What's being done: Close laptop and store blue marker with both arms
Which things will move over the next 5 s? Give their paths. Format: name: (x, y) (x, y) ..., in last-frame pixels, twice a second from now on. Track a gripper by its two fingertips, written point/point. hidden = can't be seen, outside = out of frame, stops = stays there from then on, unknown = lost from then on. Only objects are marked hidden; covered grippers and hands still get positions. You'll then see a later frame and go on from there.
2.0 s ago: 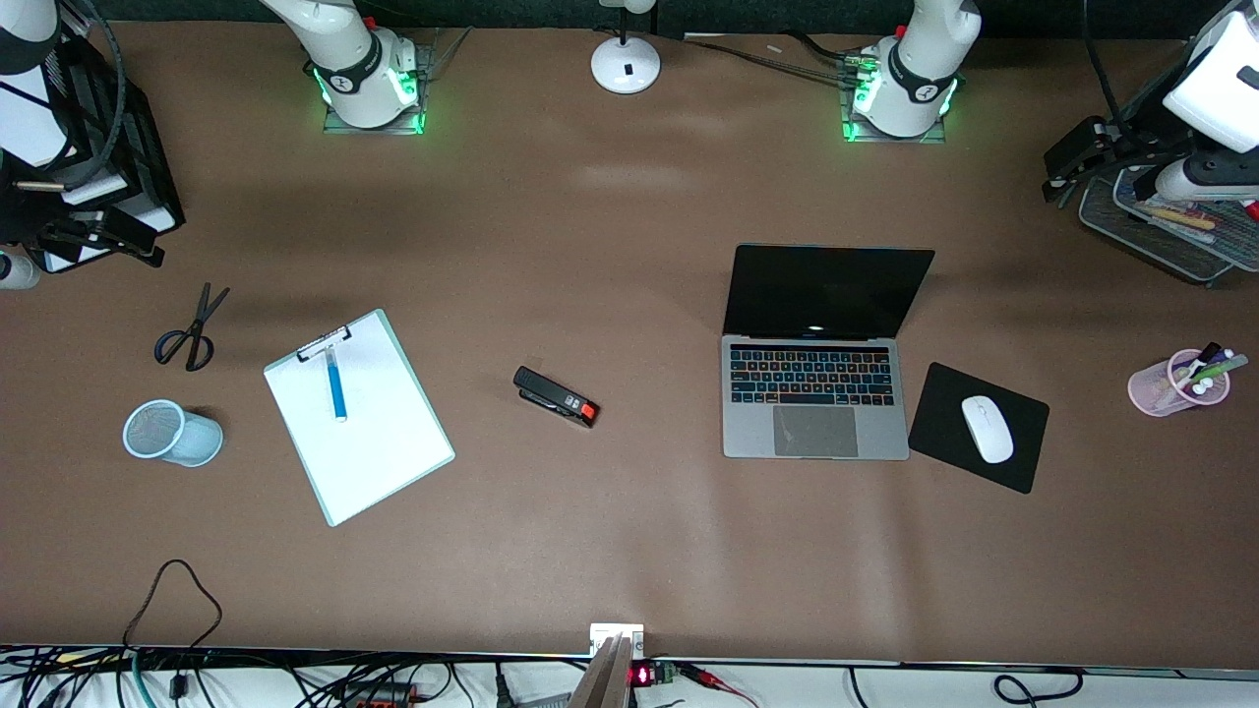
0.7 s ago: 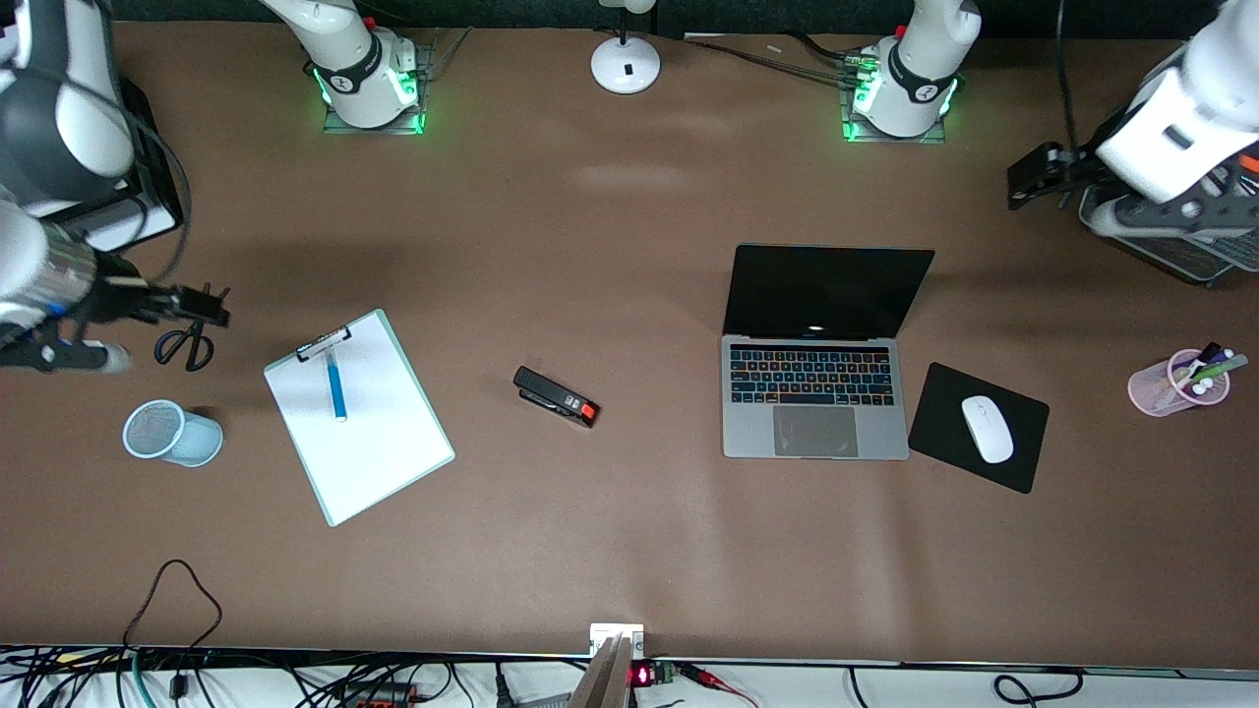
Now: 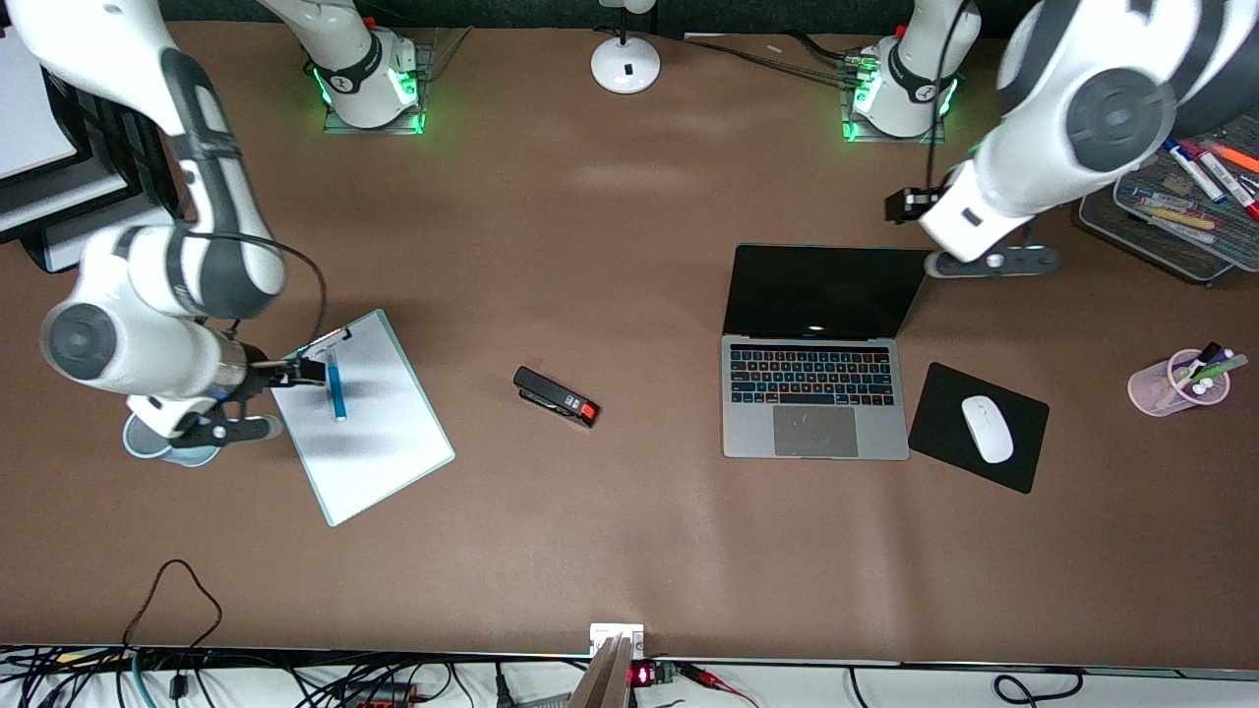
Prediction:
silver laptop: (822, 352) (822, 352) (822, 353) (822, 358) (820, 380) (816, 395) stops
blue marker: (334, 382) (334, 382) (334, 382) (334, 382) (334, 382) (334, 382) (334, 382) (334, 382) (335, 381) (332, 378) (285, 385)
robot's left gripper: (899, 217)/(968, 214) (851, 220)/(913, 218) (833, 225)/(891, 222) (823, 253)/(880, 251) (825, 299)/(882, 295) (819, 338)/(875, 333) (804, 371)/(857, 365) (795, 389)/(846, 382) (790, 400)/(837, 392) (804, 414)/(853, 406) (867, 410)/(926, 403)
robot's right gripper: (260, 387)/(318, 380) (279, 408)/(336, 397) (295, 420)/(346, 408) (305, 419)/(349, 408) (312, 419)/(349, 410) (322, 421)/(348, 414) (325, 421)/(346, 415) (329, 420)/(345, 416) (335, 419)/(347, 416) (337, 423)/(346, 421) (281, 439)/(292, 436)

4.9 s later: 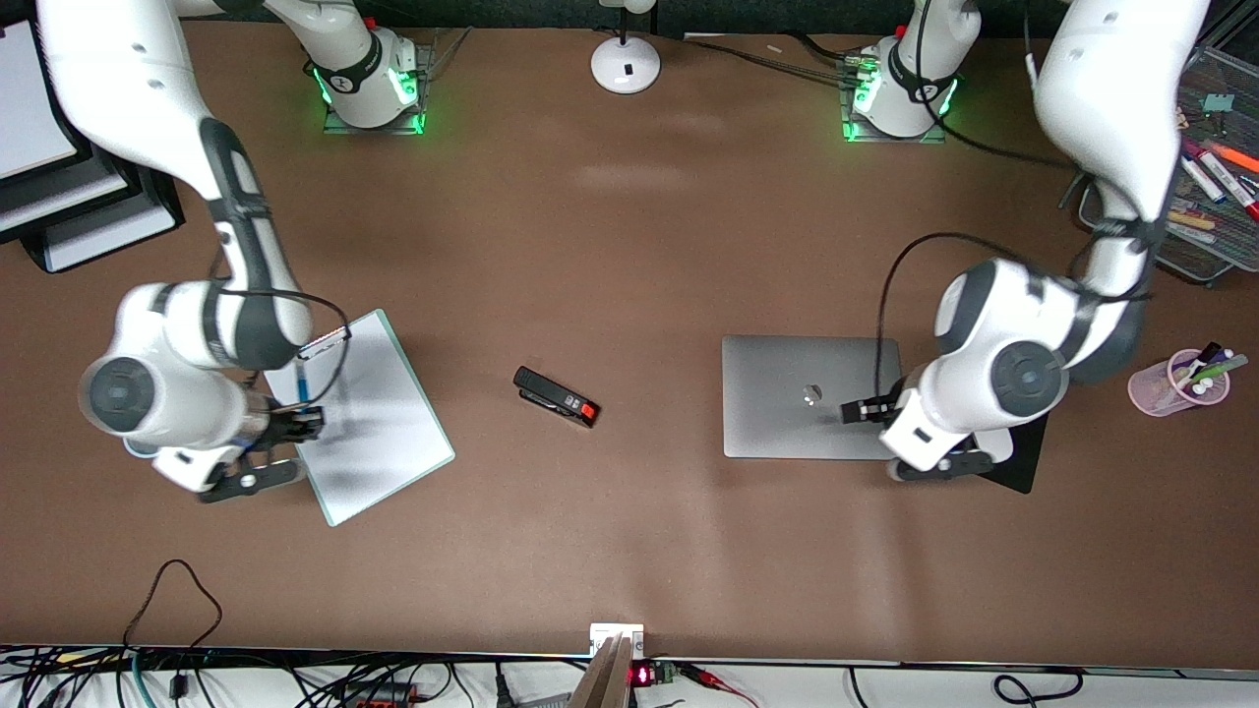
blue marker: (301, 382) (229, 397) (156, 412) (126, 414) (105, 413) (131, 402) (146, 402) (152, 412) stops
robot's left gripper: (852, 415)/(909, 409) (898, 397)/(963, 388) (959, 356)/(1036, 344) (1003, 290)/(1087, 287) (999, 240)/(1085, 240) (998, 231)/(1084, 230) (1031, 231)/(1119, 236) (1035, 220)/(1124, 224) (1039, 217)/(1124, 221) (1043, 208)/(1128, 211) (1046, 209)/(1132, 212)
robot's right gripper: (300, 438)/(311, 435) (209, 441)/(221, 436) (157, 444)/(166, 435) (126, 441)/(134, 430) (107, 423)/(114, 411) (139, 394)/(143, 383) (149, 394)/(153, 383) (155, 408)/(159, 397) (147, 411)/(152, 401) (149, 409)/(153, 399) (161, 414)/(166, 404)

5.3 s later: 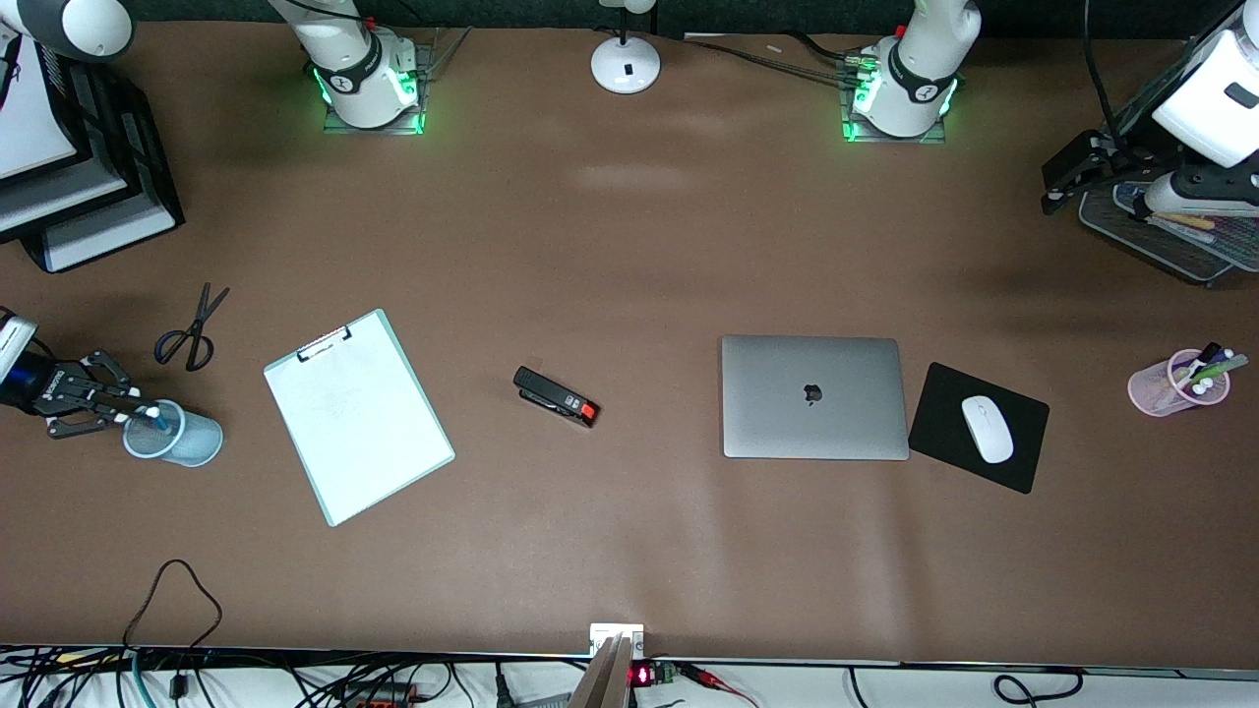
blue marker: (159, 421) (167, 426) (177, 432) stops
robot's right gripper: (156, 419)/(161, 409) (161, 423)/(166, 413) (157, 429)/(169, 406) (138, 428)/(161, 372) (82, 393)/(101, 332) (89, 392)/(110, 328) (145, 395)/(180, 337) (149, 343)/(207, 310) (104, 269)/(181, 263) (33, 249)/(113, 254) (50, 241)/(128, 244)

